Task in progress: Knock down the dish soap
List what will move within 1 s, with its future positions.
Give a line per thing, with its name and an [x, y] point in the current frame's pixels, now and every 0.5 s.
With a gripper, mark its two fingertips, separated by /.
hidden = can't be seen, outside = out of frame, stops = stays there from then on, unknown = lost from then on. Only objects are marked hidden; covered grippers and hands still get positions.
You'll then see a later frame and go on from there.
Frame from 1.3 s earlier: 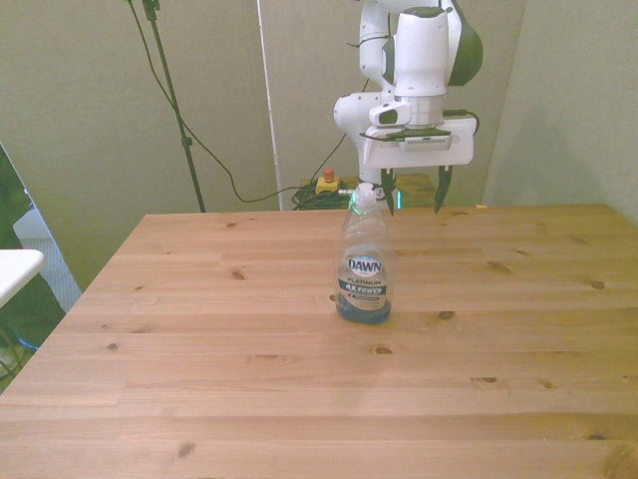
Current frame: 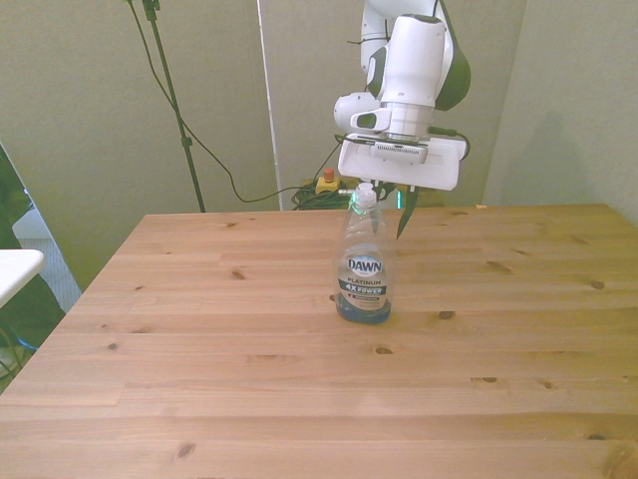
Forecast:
Dawn dish soap bottle: [364, 263] [364, 263] [358, 281]
gripper: [374, 229]/[400, 233] [379, 234]/[383, 235] [366, 250]/[366, 250]

